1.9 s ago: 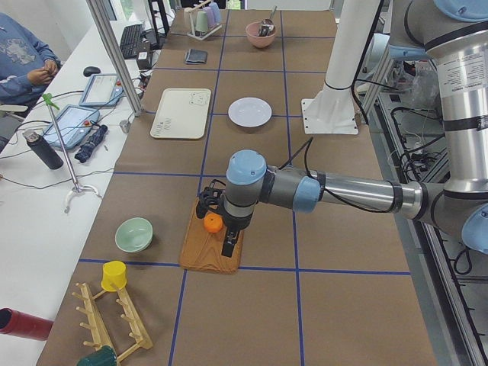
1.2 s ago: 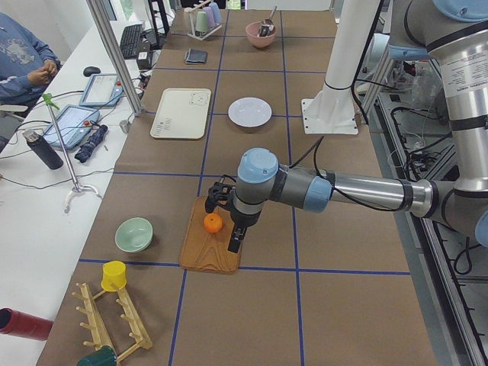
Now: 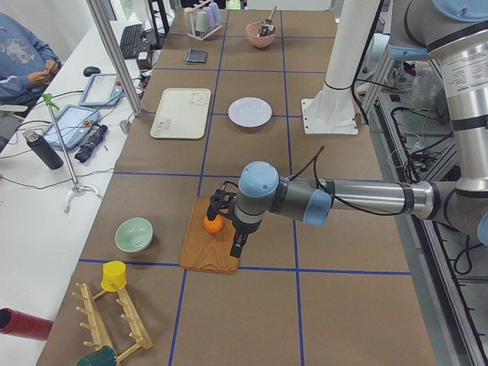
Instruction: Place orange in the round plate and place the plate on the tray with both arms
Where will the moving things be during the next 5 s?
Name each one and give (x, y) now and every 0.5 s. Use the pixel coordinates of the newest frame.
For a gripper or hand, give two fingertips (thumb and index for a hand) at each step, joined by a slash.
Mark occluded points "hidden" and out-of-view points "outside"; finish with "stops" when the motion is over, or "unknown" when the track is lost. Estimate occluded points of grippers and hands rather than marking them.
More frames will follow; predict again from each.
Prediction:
orange: (213, 223) (213, 223) (213, 223) (213, 223) (213, 223) (213, 222) (214, 221) (214, 219) (216, 207) (223, 167) (236, 132)
robot's left gripper: (236, 253)/(244, 228) (222, 251)/(231, 226) (206, 235)/(216, 214) (205, 229)/(214, 210) (205, 230)/(213, 212) (206, 230)/(213, 212) (208, 232)/(214, 213) (209, 232)/(215, 214) (213, 219)/(218, 204) (219, 175)/(221, 160) (238, 134)/(237, 122)

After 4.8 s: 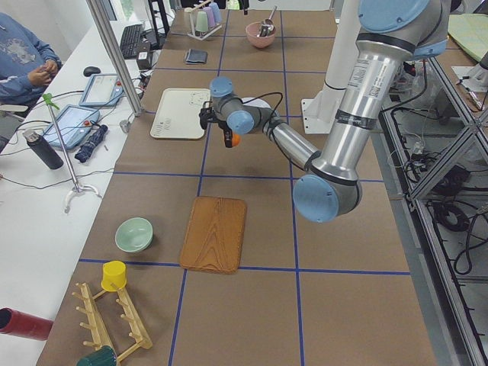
orange: (233, 139) (243, 118) (250, 106) (251, 108) (252, 110) (250, 111) hidden hidden (250, 111) stops
robot's left gripper: (231, 146)/(231, 133) (248, 117)/(247, 107) (248, 113)/(247, 104) (251, 116)/(250, 107) (250, 116)/(249, 106) (244, 114)/(243, 102) (238, 123)/(239, 109) (227, 139)/(229, 124) (214, 161)/(219, 145) (210, 169)/(216, 152) (210, 169)/(216, 153)
robot's right gripper: (245, 15)/(241, 11) (245, 16)/(240, 11) (245, 17)/(240, 12) (245, 17)/(240, 13) (244, 18)/(239, 14) (241, 21)/(237, 16) (238, 33)/(235, 28) (244, 61)/(243, 58) (254, 80)/(255, 78) (257, 90)/(257, 90) (254, 92)/(256, 95)

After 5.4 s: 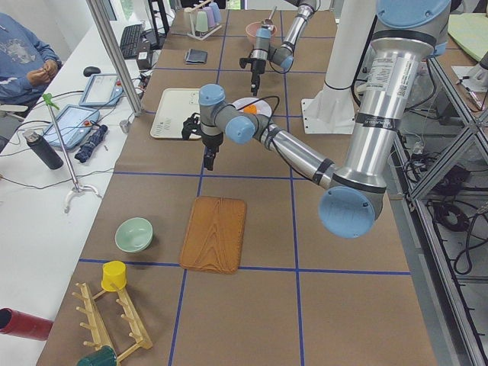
white round plate: (250, 112) (250, 112) (250, 112) (250, 112) (250, 112) (250, 112) (250, 112) (248, 111) (235, 110) (222, 108) (210, 107)
human hand on the left: (46, 70)/(50, 77) (46, 70)/(50, 77) (46, 70)/(51, 77) (43, 64)/(48, 72) (35, 55)/(40, 61) outside outside outside outside outside (47, 72)/(50, 78)
robot's right gripper: (252, 93)/(254, 97) (253, 96)/(255, 100) (252, 98)/(255, 102) (252, 99)/(254, 103) (252, 100)/(254, 104) (253, 102)/(255, 105) (253, 104)/(254, 105) (253, 104)/(253, 104) (251, 100)/(251, 101) (243, 95)/(244, 95) (220, 95)/(220, 95)

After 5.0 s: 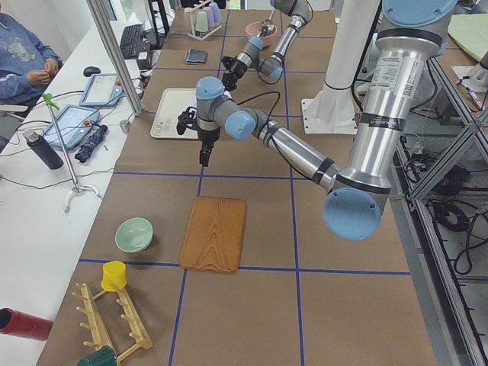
white round plate: (210, 107) (200, 106) (189, 106) (184, 106) stops
robot's left gripper: (205, 166)/(211, 149) (206, 162)/(212, 145) (206, 162)/(212, 144) (206, 162)/(212, 144) (206, 161)/(211, 144) (206, 161)/(212, 143) (204, 162)/(211, 144) (202, 173)/(211, 156) (204, 196)/(216, 179) (208, 210)/(220, 192) (206, 223)/(218, 203)
robot's right gripper: (222, 95)/(222, 95) (205, 95)/(205, 95) (197, 97)/(198, 98) (196, 100)/(197, 100) (197, 98)/(203, 102) (215, 88)/(225, 96) (232, 85)/(236, 86) (227, 72)/(226, 68) (226, 47)/(223, 42) (231, 24)/(226, 18) (234, 8)/(228, 2)

